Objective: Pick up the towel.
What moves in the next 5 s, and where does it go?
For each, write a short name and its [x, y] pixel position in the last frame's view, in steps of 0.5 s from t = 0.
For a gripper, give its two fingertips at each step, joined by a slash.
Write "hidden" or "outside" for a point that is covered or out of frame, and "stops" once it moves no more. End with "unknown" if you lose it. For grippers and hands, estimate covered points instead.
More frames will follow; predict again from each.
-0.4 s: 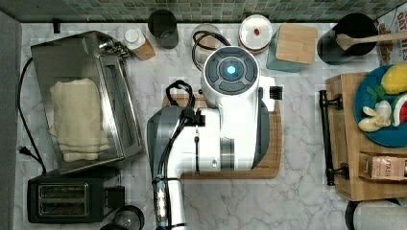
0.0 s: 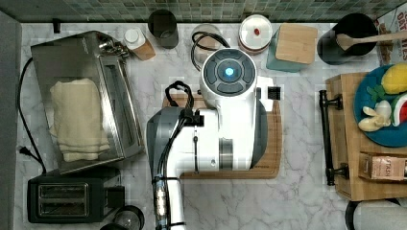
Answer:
folded beige towel: [79, 119] [79, 119] [79, 119] [79, 119] [79, 119] [79, 119] [79, 119] [73, 110] [70, 103] [100, 102] [149, 104]
gripper: [225, 108]/[221, 104] [212, 94]/[207, 89] [172, 97]/[166, 95] [144, 102]/[120, 95] [118, 111]/[81, 110] [98, 122]/[63, 125] [97, 115]/[62, 119] [93, 113]/[61, 118] [75, 97]/[58, 98] [89, 96]/[80, 95] [135, 106]/[128, 104]

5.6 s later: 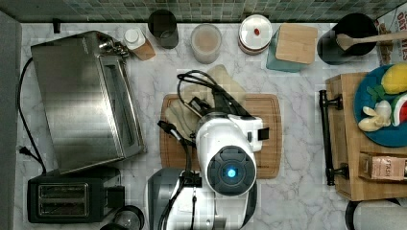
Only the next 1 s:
folded beige towel: [207, 107] [220, 118] [224, 105]
gripper: [210, 113]/[205, 108] [223, 125]/[218, 120] [226, 107]/[221, 102]

